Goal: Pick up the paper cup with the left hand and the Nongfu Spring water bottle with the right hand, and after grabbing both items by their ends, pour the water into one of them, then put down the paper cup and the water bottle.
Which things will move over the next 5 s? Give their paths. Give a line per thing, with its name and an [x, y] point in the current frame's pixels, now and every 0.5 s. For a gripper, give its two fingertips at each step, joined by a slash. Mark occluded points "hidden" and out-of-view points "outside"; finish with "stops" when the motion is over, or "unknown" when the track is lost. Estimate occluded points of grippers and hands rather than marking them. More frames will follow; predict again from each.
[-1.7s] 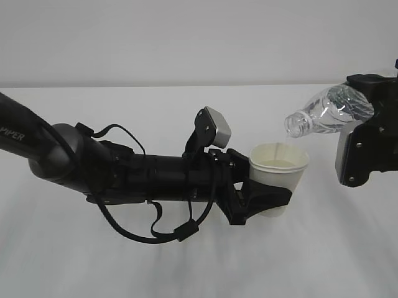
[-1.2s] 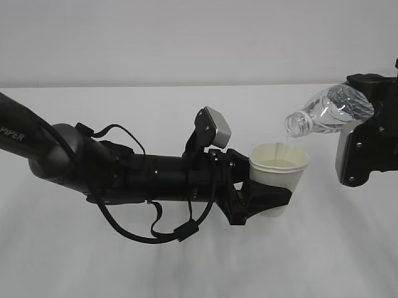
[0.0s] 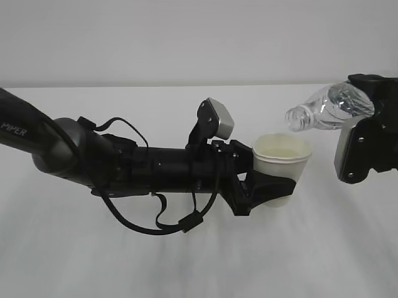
white paper cup: [280, 168] [280, 168] [279, 169] [279, 166] [278, 163] [278, 162] [278, 160] [269, 154] [263, 151] stops
clear water bottle with green label: [349, 103] [353, 96] [359, 92] [366, 85] [373, 77] [369, 83] [360, 99] [347, 109] [337, 117] [332, 122] [327, 128]
robot's left gripper: [280, 167]/[295, 186] [279, 166]/[294, 185] [277, 167]/[292, 186] [277, 166]/[292, 185] [276, 160]/[291, 180] [276, 158]/[290, 179] [275, 156]/[289, 178] [267, 151]/[281, 171] [260, 147]/[274, 166] stops
robot's right gripper: [348, 104]/[353, 79] [352, 99]/[361, 74] [350, 97]/[365, 73] [347, 91]/[368, 69] [349, 87]/[375, 69] [346, 89]/[373, 76] [332, 117]/[357, 109] [325, 127]/[347, 123] [312, 135]/[333, 132] [306, 139]/[326, 137] [305, 141]/[325, 139]

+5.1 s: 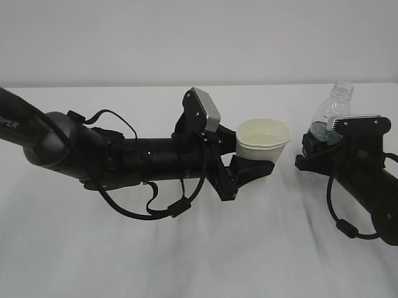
white paper cup: [262, 150] [262, 149] [262, 149] [262, 149] [262, 149] [262, 149] [242, 138] [224, 127] [206, 117] [178, 119] [142, 126]
clear water bottle with green label: [326, 129] [327, 131] [327, 134] [327, 137] stops
robot's left gripper: [260, 146]/[274, 166] [261, 145]/[275, 165] [261, 145]/[275, 165] [261, 145]/[275, 165] [261, 145]/[275, 165] [261, 145]/[275, 165] [248, 139]/[262, 157] [224, 125]/[237, 140] [208, 116]/[221, 131] [182, 118]/[194, 131] [141, 122]/[154, 131]
robot's right gripper: [305, 141]/[325, 139] [306, 143]/[325, 142] [305, 147]/[328, 145] [301, 146]/[332, 144] [299, 149]/[330, 146] [309, 149]/[342, 145] [329, 164]/[366, 159] [338, 156]/[378, 151] stops

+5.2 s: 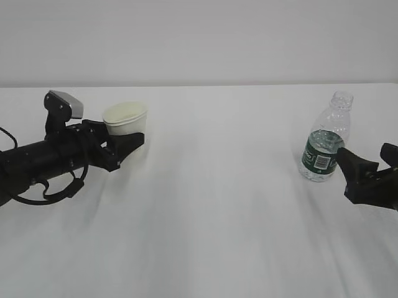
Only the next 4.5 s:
white paper cup: [126, 129] [111, 135] [100, 138] [97, 130] [98, 130] [99, 138] [100, 142] stops
robot's left gripper: [129, 128]/[144, 136] [112, 134]/[128, 141] [98, 139]/[116, 145] [96, 131]/[114, 137] [96, 125]/[114, 130] [98, 142]/[115, 146] [100, 143]/[119, 147] [99, 144]/[124, 151] [99, 140]/[125, 148] [97, 144]/[123, 152]
robot's right gripper: [339, 156]/[377, 151] [339, 155]/[377, 151] [337, 160]/[374, 157] [336, 162]/[373, 158] stops

